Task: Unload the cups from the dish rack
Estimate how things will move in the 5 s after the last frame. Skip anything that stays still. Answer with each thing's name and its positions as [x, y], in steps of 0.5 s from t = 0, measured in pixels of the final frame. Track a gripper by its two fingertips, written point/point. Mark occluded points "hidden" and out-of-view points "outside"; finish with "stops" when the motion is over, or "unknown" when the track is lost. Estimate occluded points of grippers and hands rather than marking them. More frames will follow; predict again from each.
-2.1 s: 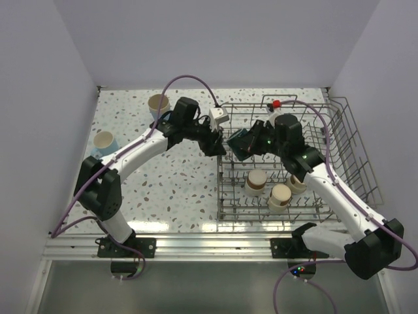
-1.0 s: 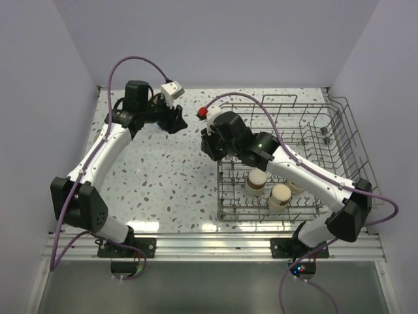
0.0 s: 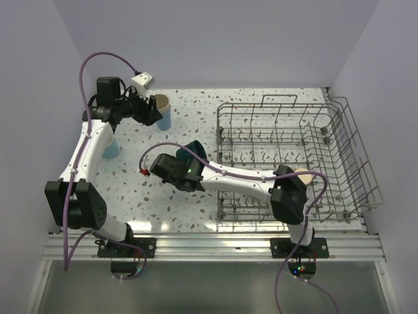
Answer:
dark green mug: [192, 154] [182, 163] [179, 166] [178, 167] [168, 156] [135, 147] stops
cream cup with brown band: hidden [256, 183] [256, 183] [256, 183] [256, 183] [256, 183] [256, 183] [256, 183] [256, 183] [256, 183] [258, 172]
robot's left gripper: [153, 109]/[163, 116] [185, 114]/[193, 124] [177, 141]/[184, 152] [179, 156]/[179, 157] [171, 147]/[172, 147] [130, 138]/[130, 138] [127, 140]/[128, 141] [124, 137]/[131, 139] [117, 121]/[135, 126] [121, 121]/[140, 129] [131, 123]/[148, 134]
robot's right gripper: [185, 170]/[186, 168] [181, 179]/[181, 178] [180, 181]/[180, 180] [179, 181]/[178, 180] [179, 188]/[174, 168] [170, 185]/[173, 161] [185, 171]/[198, 148] [220, 149]/[244, 139] [243, 171]/[267, 168] [247, 180]/[266, 178] [250, 173]/[268, 171]

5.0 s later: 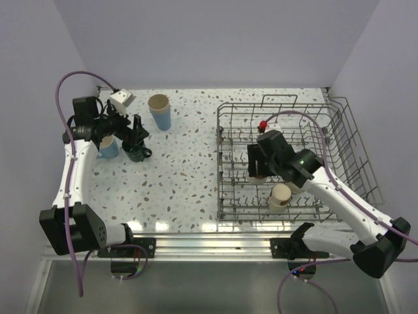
cream cup with brown band: [259, 171] [217, 123] [183, 102] [172, 99] [170, 109] hidden hidden [166, 161] stops
robot's left gripper: [131, 122]/[148, 133] [143, 111]/[155, 122] [163, 104]/[170, 117] [166, 103]/[169, 110] [170, 116]/[170, 116] [169, 154]/[169, 154] [164, 166]/[164, 166] [164, 159]/[165, 171] [171, 130]/[180, 151] [154, 111]/[174, 128] [156, 111]/[176, 128]
robot's right gripper: [251, 169]/[269, 166] [212, 119]/[227, 116] [180, 99]/[190, 98] [173, 98]/[182, 98] [178, 111]/[194, 111] [247, 119]/[274, 120] [276, 140]/[302, 144] [281, 144]/[307, 149] [296, 162]/[320, 173] [294, 171]/[314, 183] [295, 171]/[311, 181]

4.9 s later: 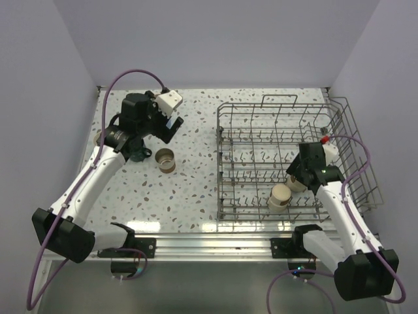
cream cup with brown band: [299, 180] [312, 161] [277, 123] [226, 110] [197, 116] [190, 116] [172, 125] [163, 142] [165, 154] [165, 157] [165, 159]
robot's left gripper: [156, 111]/[175, 128] [166, 115]/[182, 133] [179, 123]/[185, 140] [181, 122]/[186, 138] [183, 116]/[188, 131] [184, 122]/[184, 122] [170, 122]/[170, 122] [161, 148]/[161, 149] [160, 154]/[160, 154] [162, 164]/[162, 164] [165, 154]/[168, 167]
robot's right gripper: [294, 171]/[310, 181] [308, 154]/[326, 164] [281, 122]/[298, 126] [222, 109]/[232, 107] [198, 117]/[205, 115] [192, 117]/[198, 114] [193, 133]/[206, 129] [205, 138]/[222, 132] [210, 142]/[227, 137] [212, 144]/[230, 138] [232, 147]/[254, 145]

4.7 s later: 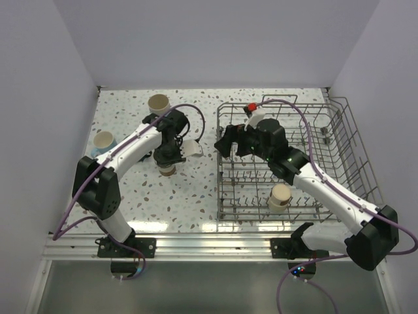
cream cup with brown band: [280, 198] [280, 198] [280, 198] [280, 198] [280, 198] [280, 198] [280, 197] [281, 189] [275, 164] [252, 137] [229, 119]
robot's left gripper: [162, 161]/[163, 167] [168, 141]/[174, 157] [173, 140]/[181, 156] [173, 139]/[181, 155] [175, 139]/[183, 156] [175, 140]/[183, 157] [176, 141]/[183, 158] [176, 140]/[183, 157] [178, 133]/[186, 149] [204, 129]/[208, 141] [216, 122]/[216, 132]
robot's right gripper: [216, 144]/[235, 139] [254, 158]/[278, 160] [272, 190]/[297, 194] [268, 192]/[291, 197] [270, 186]/[294, 191] [271, 188]/[293, 190] [272, 189]/[291, 191] [273, 178]/[292, 180] [275, 156]/[295, 158] [244, 120]/[262, 123] [229, 109]/[245, 112]

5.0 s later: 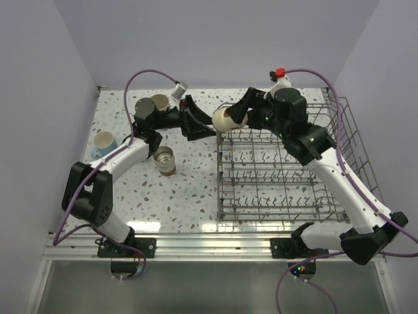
cream cup with brown band: [229, 119] [224, 118] [210, 119] [175, 129] [157, 146] [164, 150] [165, 152] stops
robot's left gripper: [216, 122]/[216, 132] [218, 122]/[217, 127] [210, 125]/[210, 125] [166, 140]/[166, 140] [148, 155]/[148, 155] [154, 147]/[154, 147] [157, 156]/[157, 156] [160, 160]/[160, 161] [169, 142]/[170, 160] [121, 118]/[142, 136] [97, 164]/[122, 176]
robot's right gripper: [229, 109]/[245, 112] [224, 110]/[239, 113] [219, 112]/[236, 116] [223, 123]/[243, 125] [226, 133]/[247, 135] [229, 136]/[251, 137] [230, 137]/[251, 138] [230, 138]/[251, 139] [229, 140]/[251, 141] [238, 145]/[261, 146] [259, 157]/[284, 159]

